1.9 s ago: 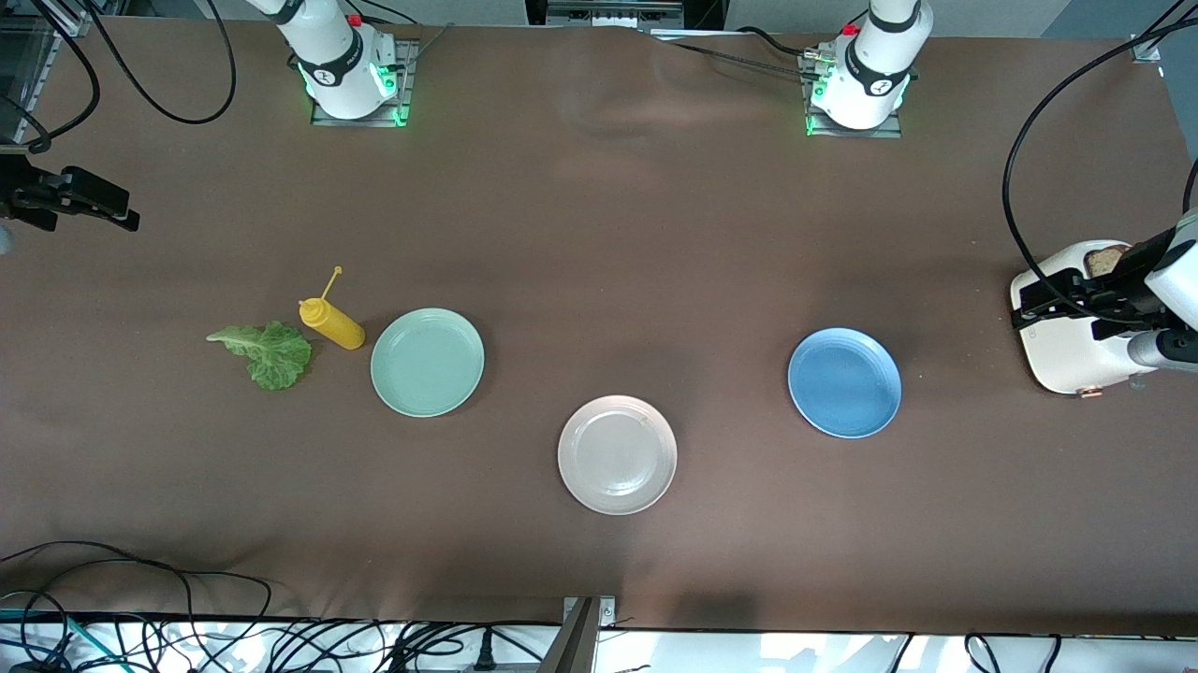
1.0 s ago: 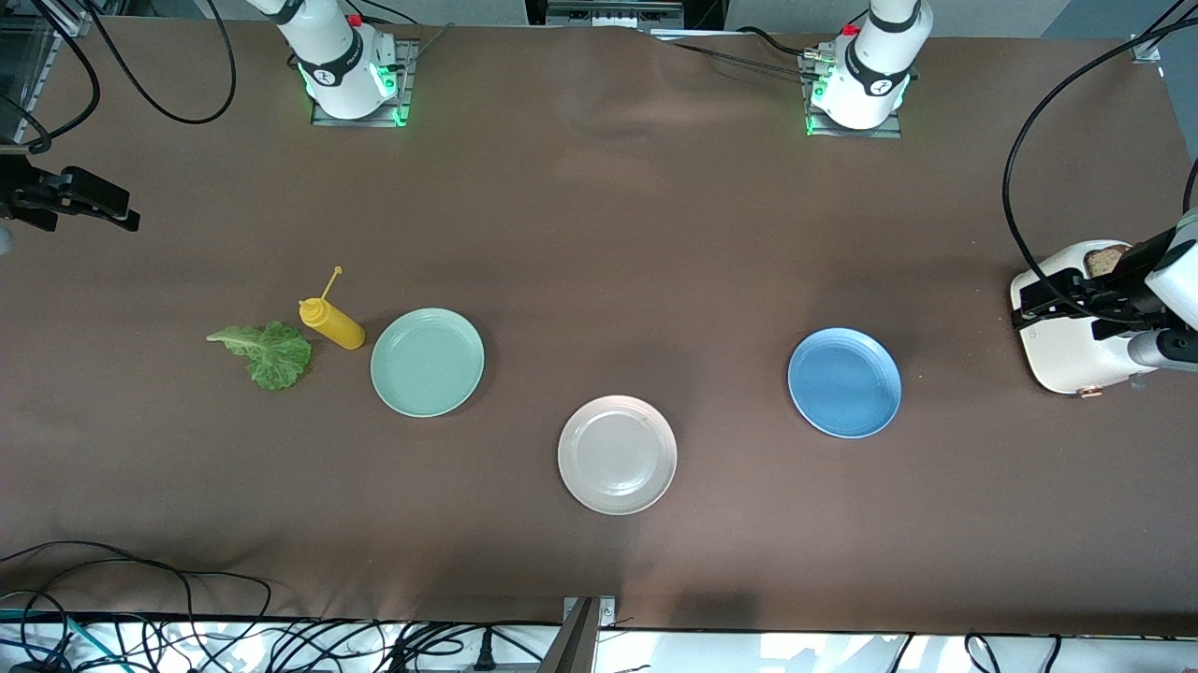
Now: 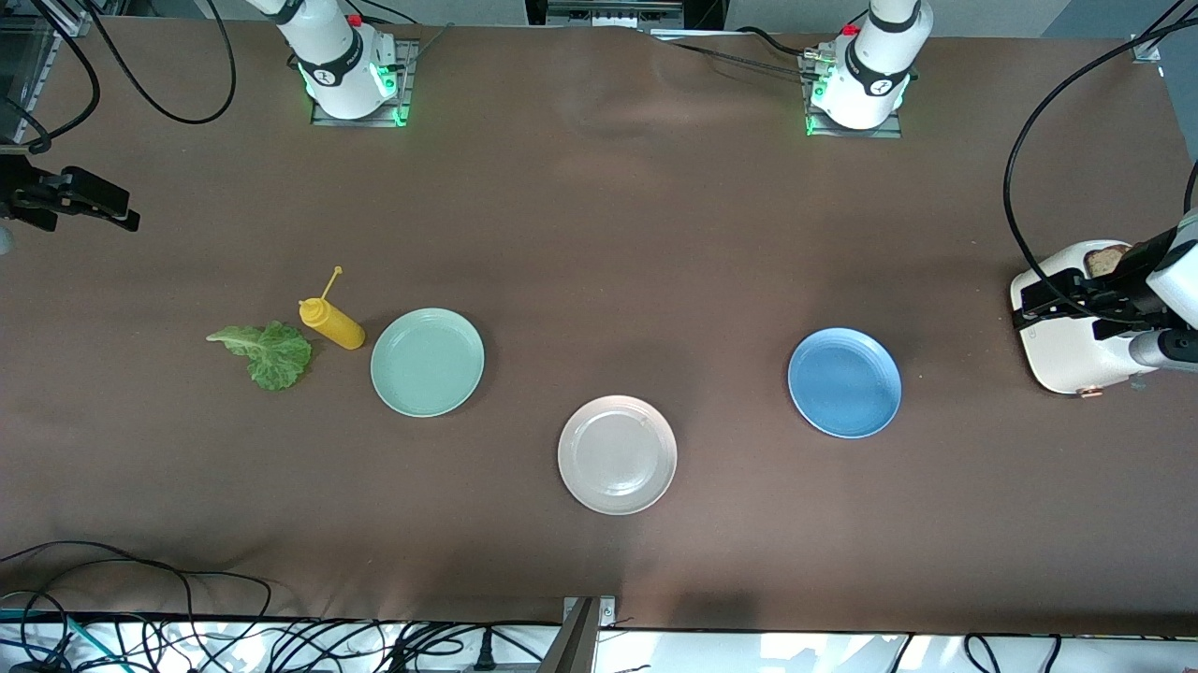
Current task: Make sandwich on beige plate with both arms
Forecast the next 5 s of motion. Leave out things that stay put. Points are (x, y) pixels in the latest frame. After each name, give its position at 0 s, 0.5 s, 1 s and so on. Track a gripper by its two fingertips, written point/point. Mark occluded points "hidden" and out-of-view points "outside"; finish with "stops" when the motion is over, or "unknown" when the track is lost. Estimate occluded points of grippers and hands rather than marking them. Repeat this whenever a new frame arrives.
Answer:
robot's left gripper: (1017, 321)/(1091, 331) (1017, 321)/(1092, 331) (1017, 321)/(1091, 331) (1017, 321)/(1091, 331) (1019, 322)/(1093, 331) (1022, 322)/(1097, 331) (1044, 323)/(1123, 329) (1072, 323)/(1151, 326) (1066, 321)/(1143, 323) (1104, 320)/(1180, 317) (1097, 324)/(1171, 321)

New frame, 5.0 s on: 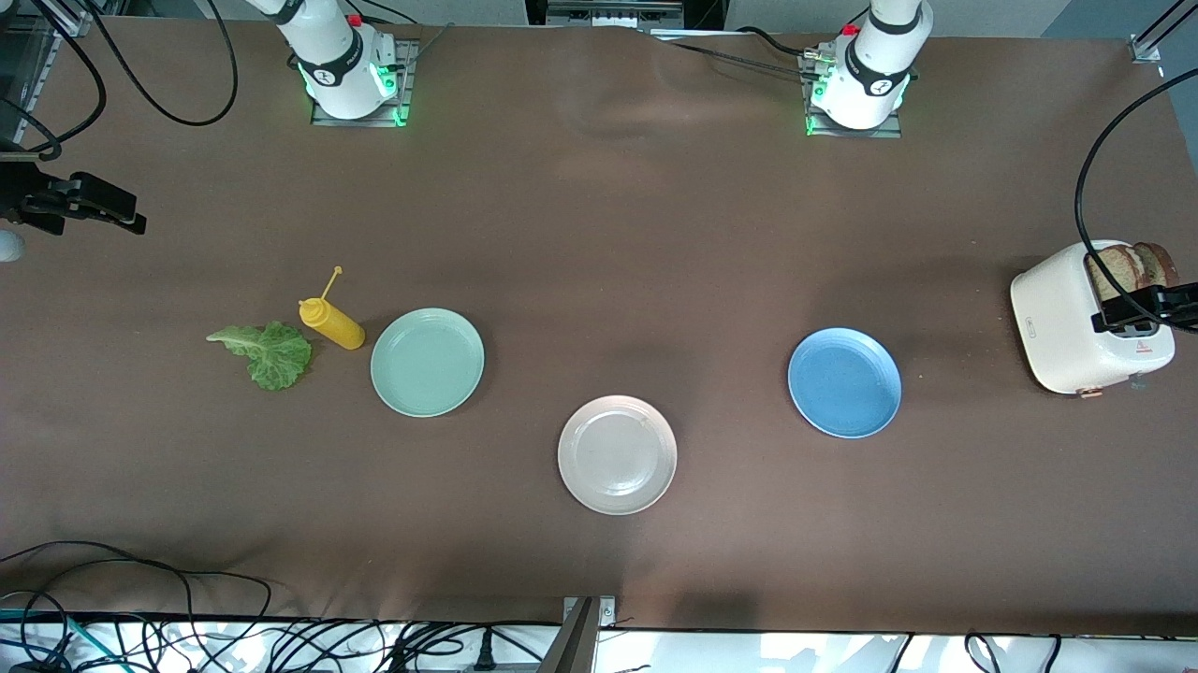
light brown bread slice: (1112, 286) (1112, 286) (1112, 286) (1112, 286) (1112, 286) (1112, 286) (1112, 286) (1116, 282) (1126, 268) (1056, 268) (912, 317)
robot's left gripper: (1097, 324)/(1171, 321) (1126, 317)/(1196, 312) (1132, 304)/(1196, 303) (1115, 286)/(1169, 285) (1113, 281)/(1165, 279) (1106, 277)/(1156, 276) (1117, 273)/(1141, 272) (1127, 270)/(1134, 270) (1167, 240)/(1173, 240) (1091, 239)/(1096, 240) (933, 279)/(938, 278)

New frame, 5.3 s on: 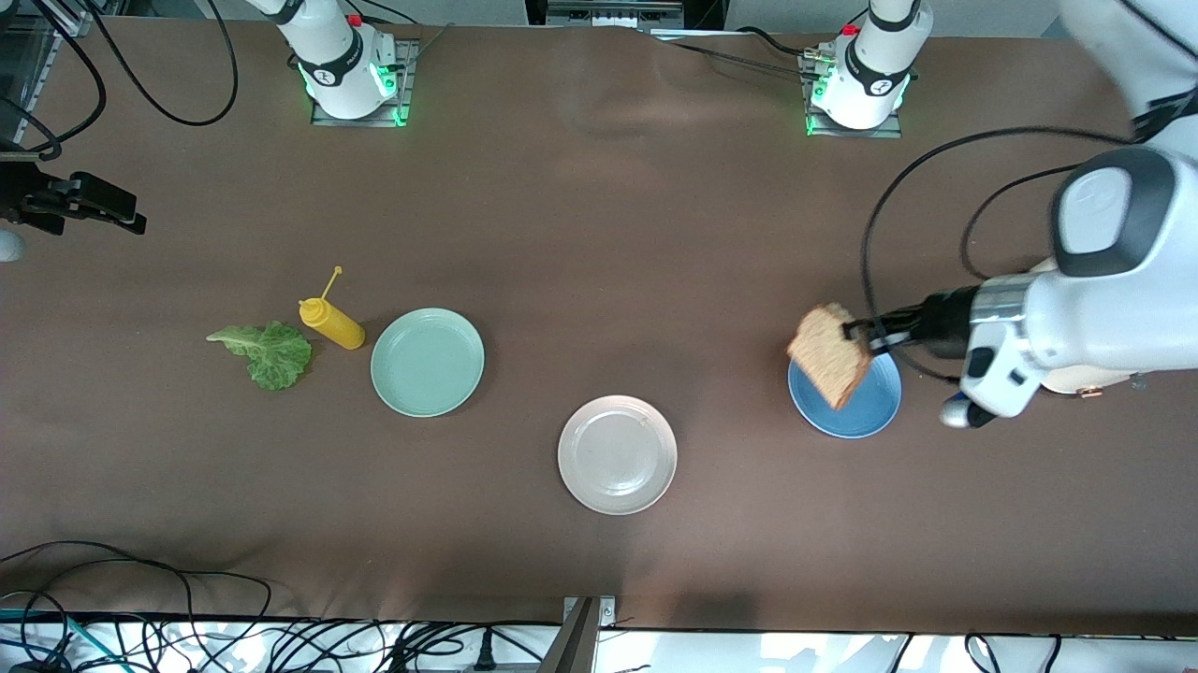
light brown bread slice: (829, 355) (708, 409) (631, 453) (613, 468) (607, 466) (605, 464) (611, 462) (617, 452) stops
robot's left gripper: (843, 330)/(846, 328) (689, 400)/(692, 398) (629, 429)/(632, 427) (608, 442)/(611, 440) (598, 438)/(601, 436) (600, 439)/(603, 437) (593, 443)/(612, 427) (599, 426)/(633, 400) (626, 414)/(664, 388) (722, 422)/(766, 394) (849, 397)/(904, 375)
robot's right gripper: (64, 227)/(139, 227) (64, 227)/(139, 227) (64, 227)/(139, 227) (64, 227)/(139, 227) (64, 227)/(139, 227) (64, 227)/(139, 227) (64, 227)/(139, 227) (64, 227)/(140, 227) (84, 231)/(157, 225) (105, 239)/(176, 231) (118, 276)/(186, 264)

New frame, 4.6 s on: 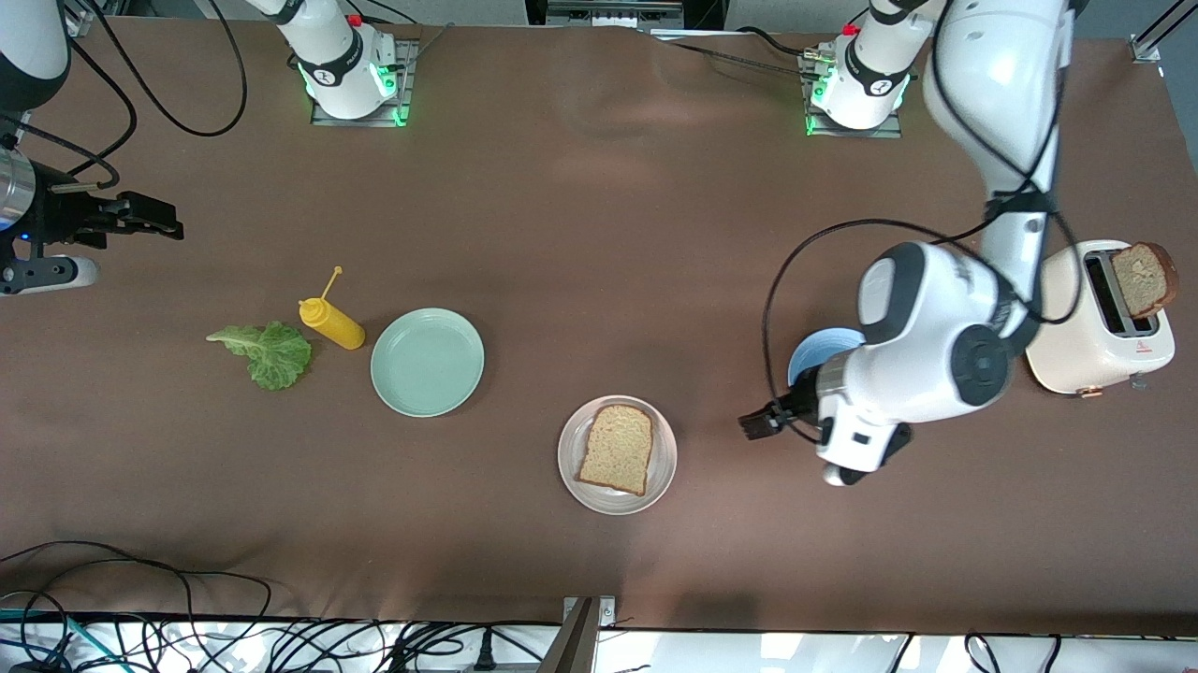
green lettuce leaf: (266, 353) (266, 353) (266, 353) (266, 353) (267, 355) (268, 362) (255, 357) (249, 329) (316, 327) (453, 362) (575, 397)
robot's left gripper: (744, 421)/(790, 393) (875, 390)/(933, 370) (968, 367)/(1040, 364) (1005, 352)/(1078, 352) (1009, 351)/(1083, 351) (1007, 350)/(1082, 350) (1034, 341)/(1115, 339) (1043, 340)/(1124, 337) (1021, 347)/(1098, 344) stops
robot's right gripper: (107, 241)/(177, 232) (127, 292)/(194, 279) (158, 347)/(215, 327) (220, 357)/(268, 336) (233, 359)/(278, 338) (246, 357)/(268, 347) (240, 347)/(247, 344) (216, 308)/(222, 305) (281, 299)/(287, 296) (441, 342)/(447, 340) (577, 371)/(583, 370)

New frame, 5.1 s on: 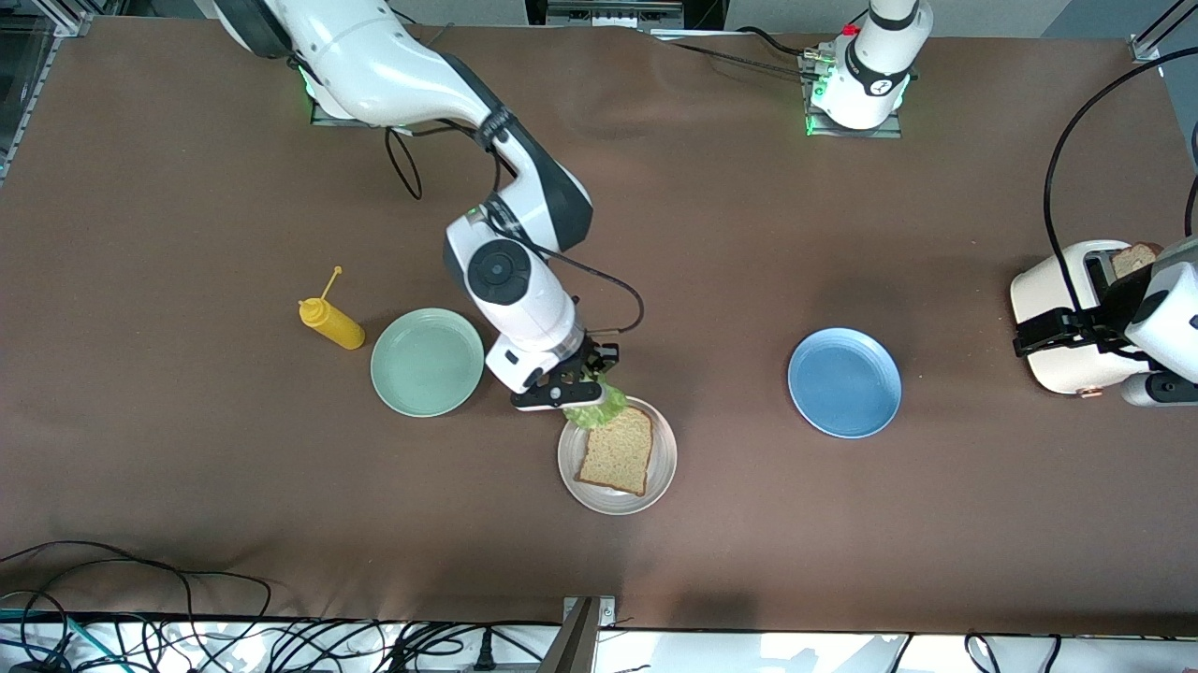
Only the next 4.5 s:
green lettuce leaf: (593, 402) (611, 423) (614, 438) (619, 441) (620, 442) (620, 443) (624, 441) stops
robot's left gripper: (1019, 348)/(1094, 345) (1024, 348)/(1099, 344) (1025, 348)/(1099, 343) (1019, 347)/(1093, 342) (1019, 347)/(1092, 342) (1018, 347)/(1092, 342) (1017, 346)/(1091, 342) (1025, 347)/(1098, 341) (1115, 341)/(1187, 329) (1164, 323)/outside
robot's right gripper: (586, 377)/(592, 377) (611, 403)/(616, 403) (611, 421)/(617, 422) (619, 423)/(624, 424) (617, 419)/(622, 420) (608, 424)/(619, 425) (587, 424)/(632, 428) (567, 417)/(617, 420) (467, 405)/(520, 397) (374, 348)/(423, 319)

